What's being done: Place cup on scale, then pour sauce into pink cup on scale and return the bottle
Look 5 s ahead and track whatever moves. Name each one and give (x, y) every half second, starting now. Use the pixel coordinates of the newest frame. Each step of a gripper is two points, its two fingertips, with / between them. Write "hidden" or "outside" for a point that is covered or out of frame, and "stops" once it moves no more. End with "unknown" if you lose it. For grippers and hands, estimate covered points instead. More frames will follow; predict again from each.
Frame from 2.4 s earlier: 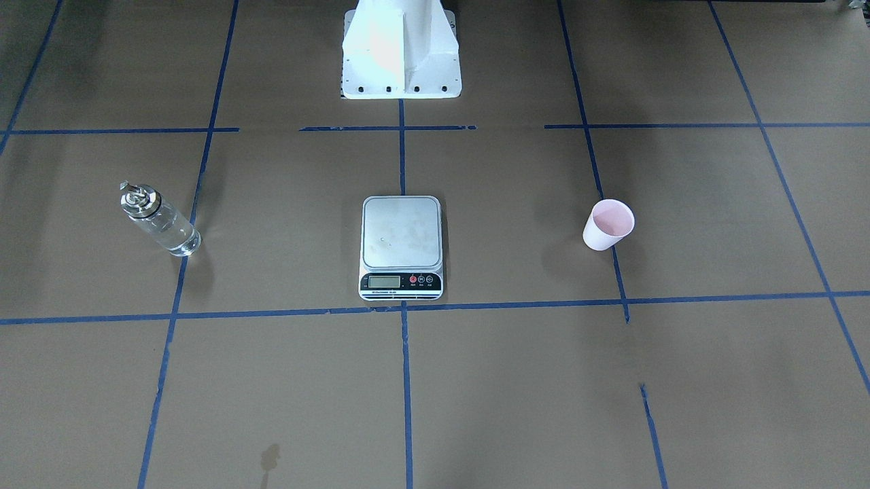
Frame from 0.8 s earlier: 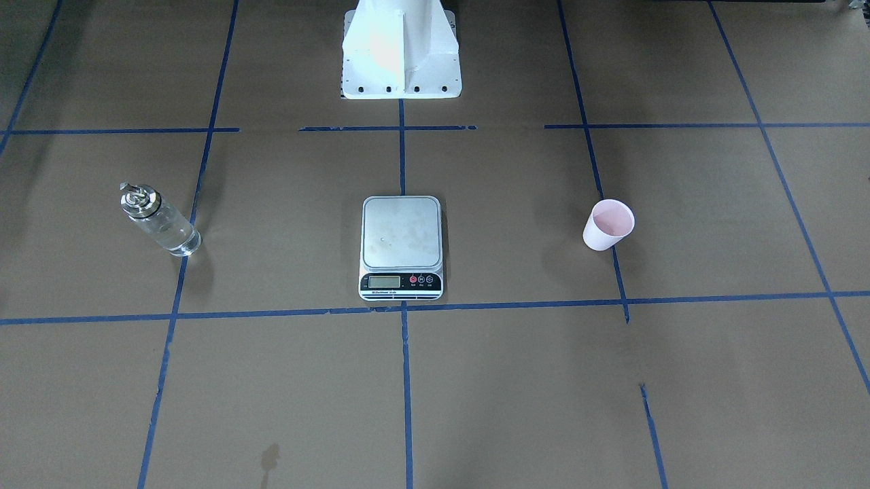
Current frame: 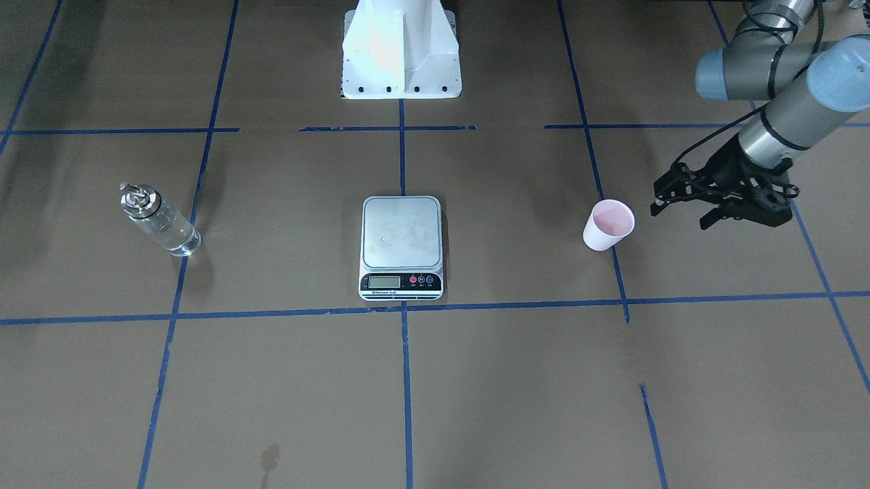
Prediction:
pink cup: (608, 224) (608, 224) (608, 224) (598, 220) (554, 202) (509, 185) (471, 178) (444, 189) (417, 199) (398, 208) (399, 213)
robot's left gripper: (696, 226)/(650, 213) (649, 223)/(604, 215) (656, 224)/(613, 219) (646, 225)/(611, 220) (617, 215)/(614, 214) (562, 180)/(560, 180) (470, 173)/(469, 173) (423, 194)/(421, 194) (420, 200)/(418, 200) stops

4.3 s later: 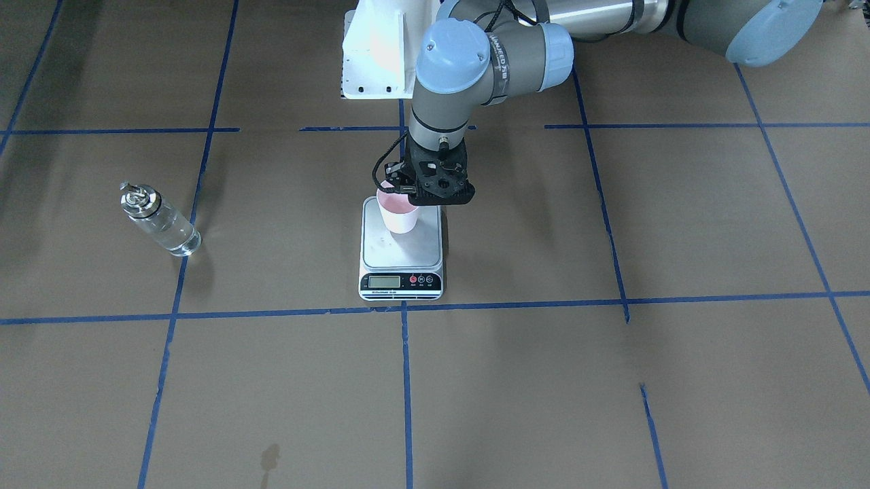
robot's left gripper: (419, 201)/(418, 201) (417, 204)/(416, 204) (419, 210)/(418, 210) (421, 213)/(416, 213) (435, 202)/(410, 201) (472, 176)/(445, 174) (482, 178)/(453, 176) (487, 182)/(457, 180) stops
robot's right gripper: outside outside outside outside outside (48, 212)/(9, 232) (139, 179)/(108, 200) (204, 168)/(171, 188) (191, 180)/(154, 196) (182, 192)/(140, 206) (187, 195)/(142, 206)

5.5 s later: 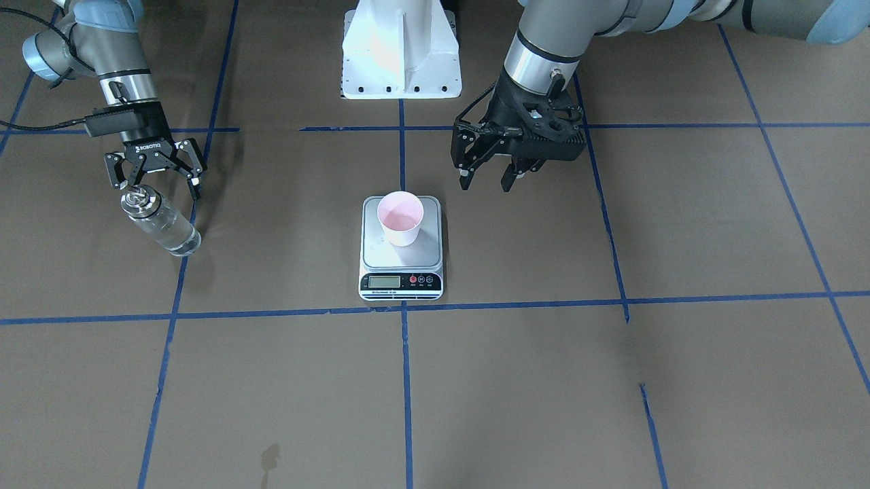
clear bottle with metal spout: (162, 221) (162, 221) (162, 221) (162, 221) (162, 221) (162, 221) (165, 222) (172, 225) (179, 227) (197, 225) (238, 216)
robot's left gripper: (501, 188)/(465, 186) (505, 189)/(466, 187) (506, 189)/(467, 187) (506, 188)/(467, 186) (506, 188)/(468, 186) (507, 189)/(468, 186) (510, 189)/(471, 187) (513, 190)/(474, 188) (515, 191)/(476, 189) (550, 188)/(509, 182) (629, 193)/(585, 184)
robot's right gripper: (196, 201)/(147, 210) (197, 208)/(145, 215) (193, 209)/(141, 216) (196, 213)/(144, 220) (189, 222)/(137, 227) (187, 227)/(135, 231) (190, 234)/(141, 238) (182, 242)/(146, 244) (185, 250)/(145, 251) (221, 252)/(177, 249) (267, 239)/(225, 231)

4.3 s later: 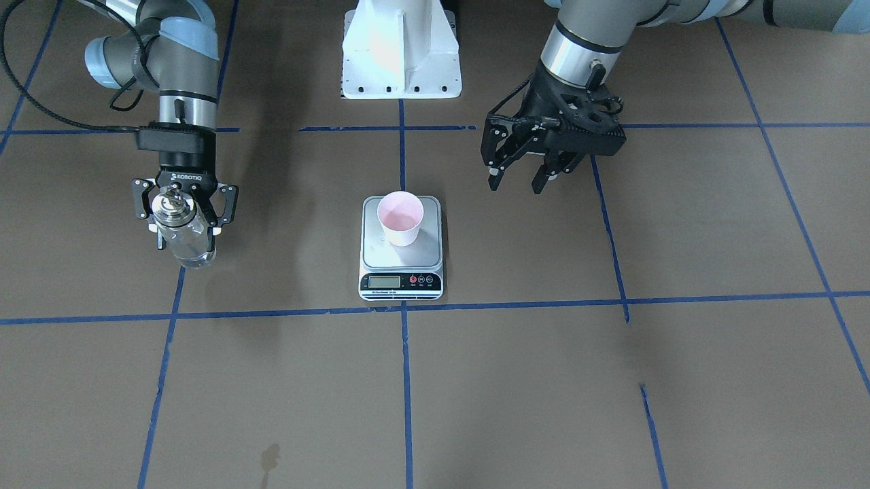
clear bottle with metal spout: (183, 228) (225, 219) (266, 210) (279, 208) (284, 209) (288, 209) (292, 213) (295, 217) (300, 220) (304, 222) (308, 224)
robot's left gripper: (533, 190)/(493, 186) (601, 190)/(558, 182) (649, 196)/(604, 187) (648, 199)/(603, 190) (647, 199)/(603, 190) (647, 199)/(603, 190) (647, 199)/(603, 190) (648, 198)/(603, 189) stops
robot's right gripper: (208, 252)/(165, 250) (252, 246)/(209, 239) (279, 232)/(240, 224) (296, 232)/(259, 224) (299, 232)/(261, 224) (299, 233)/(261, 224) (295, 235)/(261, 226) (300, 240)/(269, 229) (308, 242)/(279, 231) (306, 246)/(281, 236) (310, 246)/(287, 236)

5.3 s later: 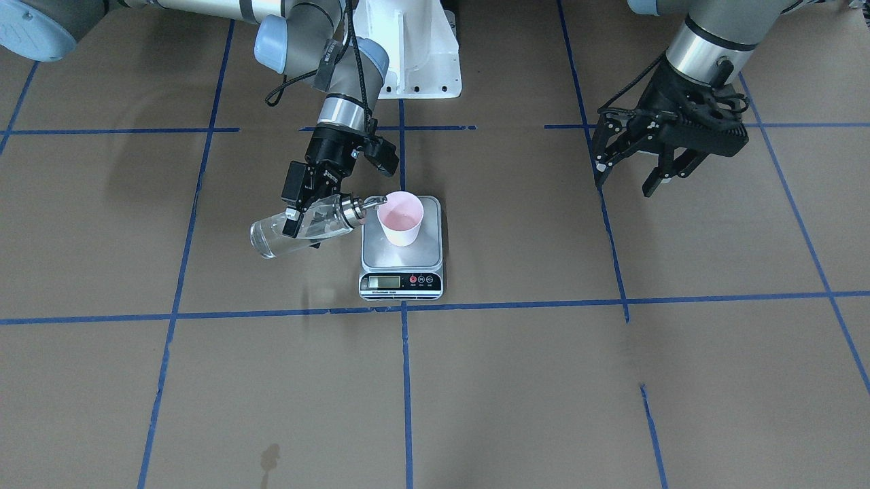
clear bottle with metal spout: (310, 225) (310, 227) (311, 228) (311, 230) (307, 230) (305, 230) (304, 230) (303, 232) (310, 220) (321, 205) (310, 213)
robot's right gripper: (311, 246)/(290, 237) (314, 250)/(298, 240) (309, 251)/(299, 240) (302, 251)/(299, 239) (299, 251)/(298, 239) (295, 252)/(296, 240) (297, 251)/(295, 239) (301, 254)/(289, 241) (311, 249)/(287, 240) (331, 226)/(297, 223) (332, 231)/(293, 234)

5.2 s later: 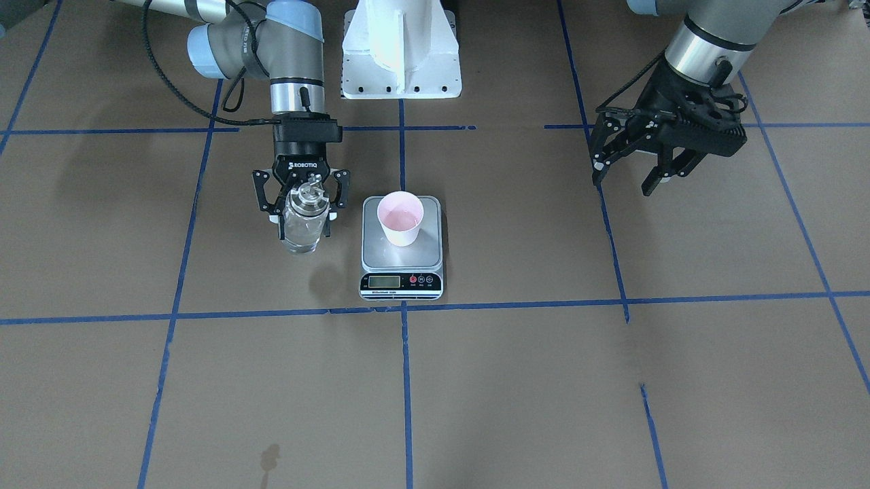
clear bottle with metal spout: (304, 217) (253, 216) (204, 215) (197, 217) (190, 219) (184, 220) stops
robot's right gripper: (324, 236)/(284, 239) (269, 239)/(229, 241) (230, 233)/(193, 236) (208, 239)/(170, 240) (211, 238)/(175, 238) (208, 241)/(172, 240) (202, 242)/(166, 241) (200, 244)/(164, 242) (202, 243)/(165, 242) (212, 236)/(161, 235) (210, 216)/(159, 216)

